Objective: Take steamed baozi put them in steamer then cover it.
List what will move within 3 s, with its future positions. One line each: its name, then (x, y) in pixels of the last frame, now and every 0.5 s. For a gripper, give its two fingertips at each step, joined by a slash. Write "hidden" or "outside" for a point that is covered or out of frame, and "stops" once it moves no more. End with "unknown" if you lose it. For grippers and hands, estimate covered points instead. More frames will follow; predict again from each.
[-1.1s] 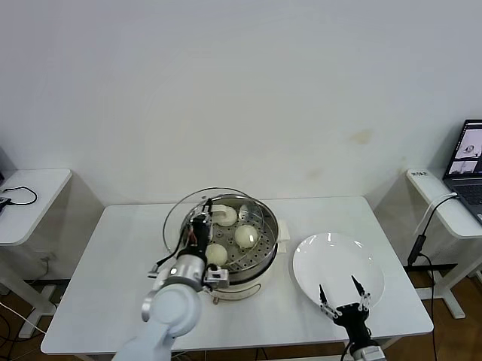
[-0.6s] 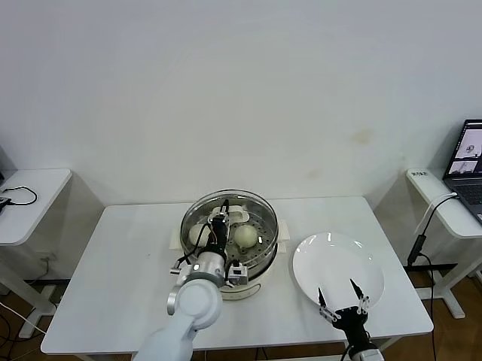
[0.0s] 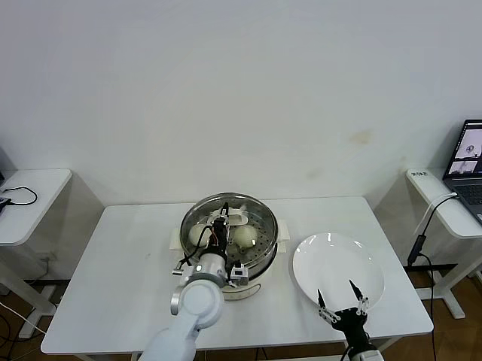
robot's left gripper: (227, 204)/(227, 206) (230, 206)/(231, 208) (231, 206)/(231, 209) (230, 204)/(232, 221) (190, 218)/(206, 240) (125, 249)/(163, 260) (106, 275)/(143, 277)

